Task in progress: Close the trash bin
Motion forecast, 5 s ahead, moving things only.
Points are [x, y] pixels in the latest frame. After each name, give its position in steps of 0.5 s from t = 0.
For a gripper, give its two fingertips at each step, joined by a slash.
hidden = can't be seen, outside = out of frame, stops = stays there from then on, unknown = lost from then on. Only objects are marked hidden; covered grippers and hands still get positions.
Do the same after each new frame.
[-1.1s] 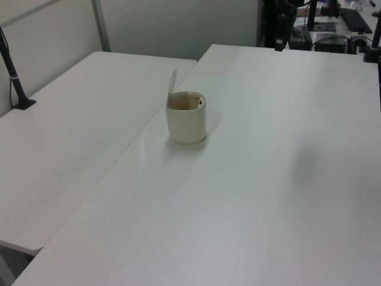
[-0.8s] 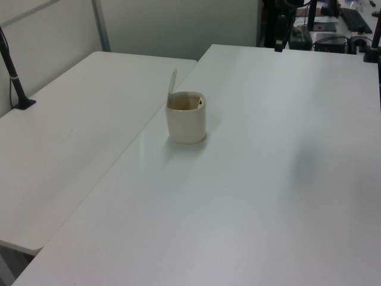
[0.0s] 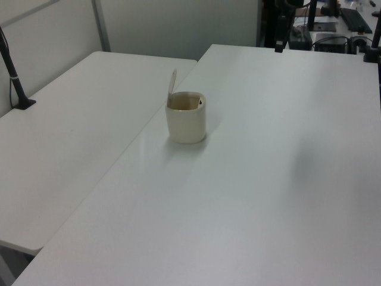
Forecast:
gripper: [284, 41]/[279, 52] [262, 48]/[260, 57] [216, 60]/[216, 60] [184, 50]/[184, 50] [170, 63]/[170, 63] [170, 70]/[169, 70] [171, 71]/[171, 71] [182, 81]/[182, 81] [194, 87]/[194, 87] [199, 97]/[198, 97] [198, 97]/[198, 97]

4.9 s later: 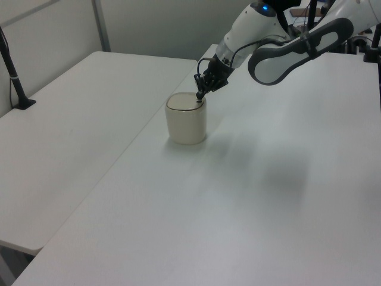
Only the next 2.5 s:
gripper: [198, 97]/[198, 97] [198, 99]/[197, 99] [197, 100]/[197, 100] [195, 97]/[195, 97] [199, 87]/[199, 87] [252, 49]/[241, 51]

